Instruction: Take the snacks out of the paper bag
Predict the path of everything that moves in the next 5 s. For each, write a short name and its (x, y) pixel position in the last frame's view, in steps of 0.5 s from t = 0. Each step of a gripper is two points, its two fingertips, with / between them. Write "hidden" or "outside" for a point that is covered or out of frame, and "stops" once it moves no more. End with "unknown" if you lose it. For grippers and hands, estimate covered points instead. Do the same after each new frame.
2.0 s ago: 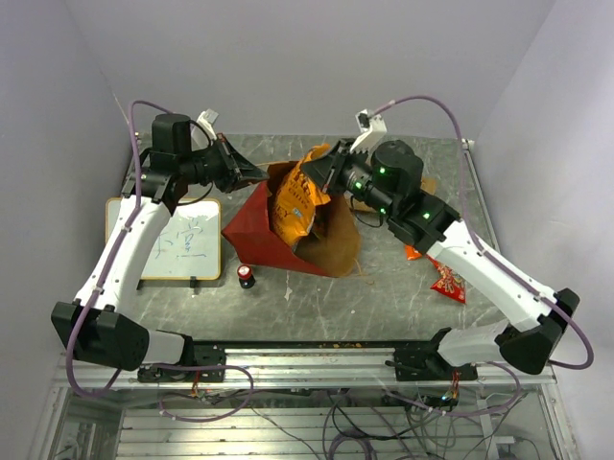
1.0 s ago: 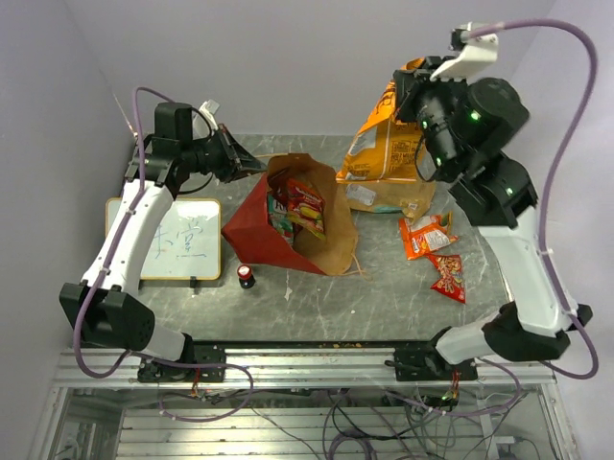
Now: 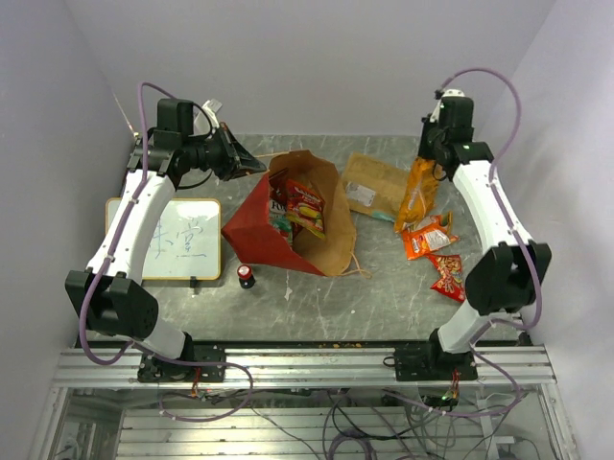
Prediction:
red paper bag: (295, 218) (296, 219) (296, 219) (295, 224) (295, 225) (295, 228) (295, 231) stops
large yellow-orange chip bag: (418, 193) (388, 196) (379, 198) (375, 195) stops
teal Fox's candy bag: (279, 218) (279, 218) (277, 218) (276, 223) (276, 225) (275, 228) (278, 232) (280, 235) (281, 236) stops
red Doritos bag: (283, 196) (283, 196) (283, 196) (282, 201) (282, 202) (282, 205) (285, 209) hidden hidden hidden hidden
robot's left gripper: (265, 167)/(265, 167) (264, 170)/(264, 170) (262, 171)/(262, 171) (261, 175)/(261, 175) (260, 185)/(260, 185) (260, 184)/(260, 184) (277, 184)/(277, 184) (289, 194)/(289, 194) stops
robot's right gripper: (423, 146)/(424, 146) (368, 167)/(369, 167) (337, 177)/(358, 177) (349, 188)/(372, 191) (361, 193)/(383, 198) (368, 173)/(391, 177) (312, 230)/(326, 212) (306, 250)/(314, 227) (301, 246)/(313, 220) (298, 239)/(309, 219) (304, 228)/(305, 227)

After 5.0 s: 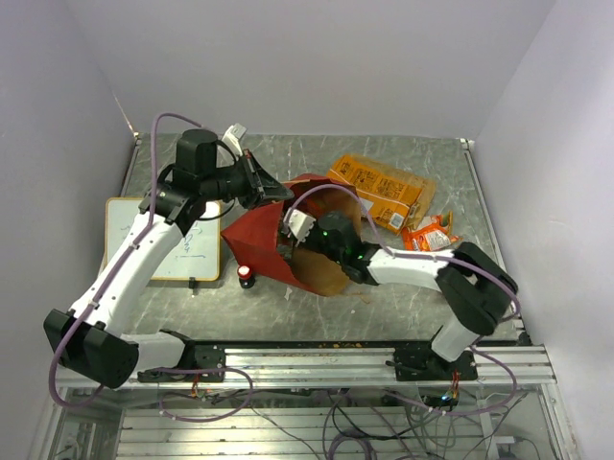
orange fruit candy packet: hidden (306, 243) (318, 241) (360, 186) (388, 148) (368, 149) (368, 161) (369, 173) (376, 187) stops
robot's left gripper: (293, 194)/(293, 194) (294, 191)/(294, 191) (292, 193)/(292, 193) (292, 196)/(292, 196) (290, 201)/(290, 201) (289, 196)/(289, 196) (286, 191)/(286, 191) (284, 187)/(284, 187) (286, 181)/(286, 181) stops
robot's right gripper: (303, 227)/(304, 227) (308, 241)/(308, 240) (326, 236)/(326, 235) (372, 182)/(373, 181) (388, 142)/(389, 142) (385, 129)/(387, 129) (389, 157)/(390, 157) (367, 150)/(368, 151) (394, 193)/(394, 193) (393, 187)/(403, 192) (394, 177)/(409, 184)

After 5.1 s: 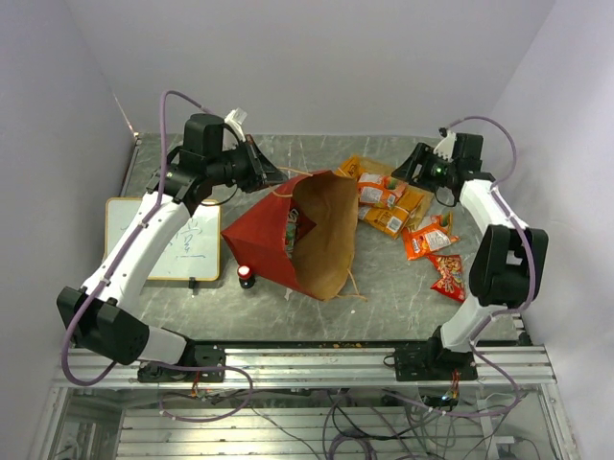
red paper bag: (297, 233) (296, 230) (297, 232) (297, 232) (291, 217) (289, 211) (292, 223) stops
teal Fox's candy bag: (289, 233) (287, 230) (288, 232) (289, 232) (281, 216) (279, 212) (280, 220) (280, 221) (278, 234) (290, 230) (301, 230)
red Doritos bag: (292, 221) (292, 219) (292, 221) (291, 219) hidden hidden hidden (286, 209) hidden hidden (287, 218)
robot's left gripper: (288, 178)/(288, 178) (290, 169)/(290, 169) (289, 178)/(289, 178) (292, 173)/(292, 173) (304, 135)/(304, 135) (318, 122)/(318, 122) (299, 172)/(299, 172) (294, 171)/(294, 171) (290, 185)/(290, 185) stops
robot's right gripper: (393, 175)/(408, 182) (362, 183)/(379, 183) (327, 229)/(344, 221) (288, 254)/(309, 238) (272, 245)/(290, 225) (270, 248)/(287, 228) (283, 246)/(304, 229) (271, 239)/(292, 225) (254, 221)/(282, 207) (286, 209)/(288, 208) (297, 216)/(298, 215)

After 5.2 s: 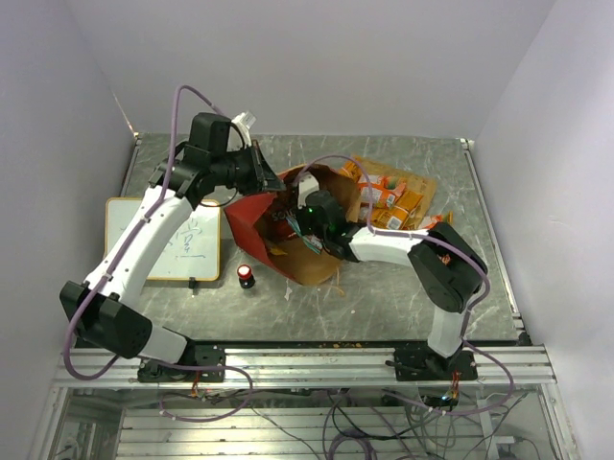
teal Fox's candy bag: (305, 230) (309, 227) (309, 214) (318, 195) (350, 163) (381, 150) (374, 177) (368, 182) stops
red Doritos bag: (287, 218) (288, 219) (290, 215) (291, 210) (292, 206) (292, 207) (294, 209) stops
robot's left gripper: (285, 186)/(285, 186) (281, 195)/(281, 195) (282, 192)/(282, 192) (280, 177)/(280, 177) (280, 165)/(280, 165) (282, 167)/(282, 167) (284, 167)/(284, 167) (283, 163)/(283, 163) (285, 168)/(285, 168) (289, 171)/(289, 171) (288, 175)/(288, 175)
robot's right gripper: (298, 214)/(299, 213) (303, 211)/(303, 211) (301, 197)/(302, 196) (310, 180)/(311, 180) (351, 140)/(352, 140) (398, 120)/(399, 120) (377, 164)/(377, 164) (353, 174)/(357, 172) (357, 165)/(385, 161) (330, 198)/(356, 180) (294, 263)/(301, 233)

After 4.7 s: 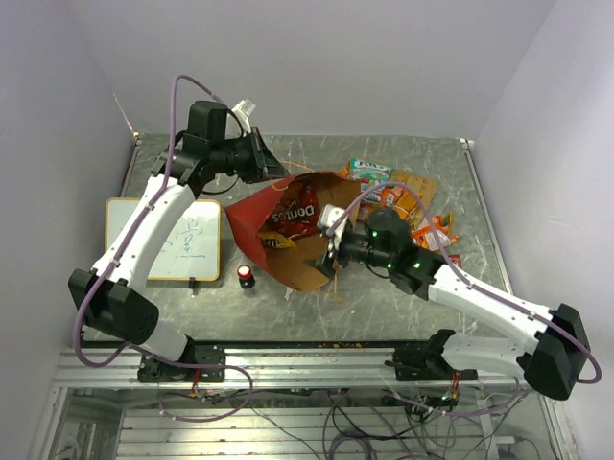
red Doritos bag: (295, 211) (295, 213) (295, 213) (295, 213) (295, 213) (295, 213) (295, 205) (294, 204) (293, 215) (296, 225) (300, 230)
robot's left gripper: (289, 173)/(289, 173) (287, 174)/(287, 174) (287, 171)/(287, 171) (289, 172)/(289, 172) (289, 173)/(289, 173) (288, 177)/(288, 177) (283, 174)/(283, 174) (278, 175)/(278, 175) stops
robot's right gripper: (304, 258)/(314, 228) (292, 254)/(302, 227) (298, 227)/(308, 211) (298, 231)/(309, 210) (304, 244)/(303, 217) (300, 240)/(293, 216) (299, 225)/(298, 218) (299, 210)/(299, 208) (303, 207)/(303, 205) (305, 245)/(305, 244) (311, 272)/(306, 248)

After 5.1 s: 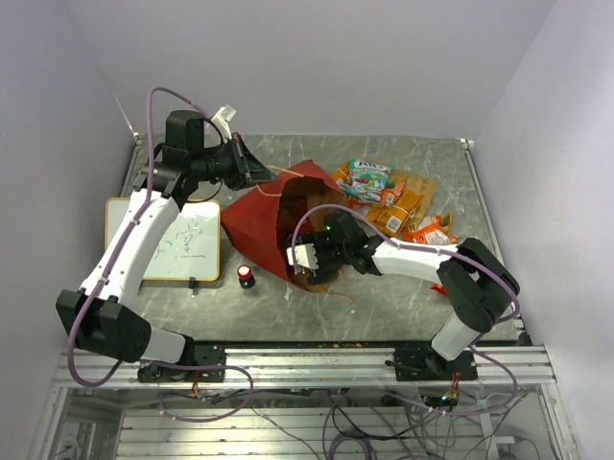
red Doritos bag: (300, 230) (297, 226) (297, 226) (303, 228) (321, 202) (347, 155) (389, 127) (412, 167) (407, 189) (398, 195) (399, 193)
robot's left gripper: (276, 177)/(276, 177) (276, 176)/(276, 176) (277, 178)/(277, 178) (277, 178)/(277, 178) (276, 173)/(276, 173) (275, 169)/(275, 169) (274, 166)/(274, 166) (276, 166)/(276, 166) (278, 162)/(278, 162) (279, 164)/(279, 164) (283, 163)/(283, 163)
robot's right gripper: (309, 272)/(304, 246) (295, 257)/(293, 231) (294, 246)/(294, 243) (301, 236)/(302, 234) (326, 221)/(327, 218) (355, 168)/(358, 165) (384, 137)/(387, 136) (416, 158)/(419, 158) (398, 169)/(400, 170) (380, 177)/(394, 184) (382, 161)/(414, 172)

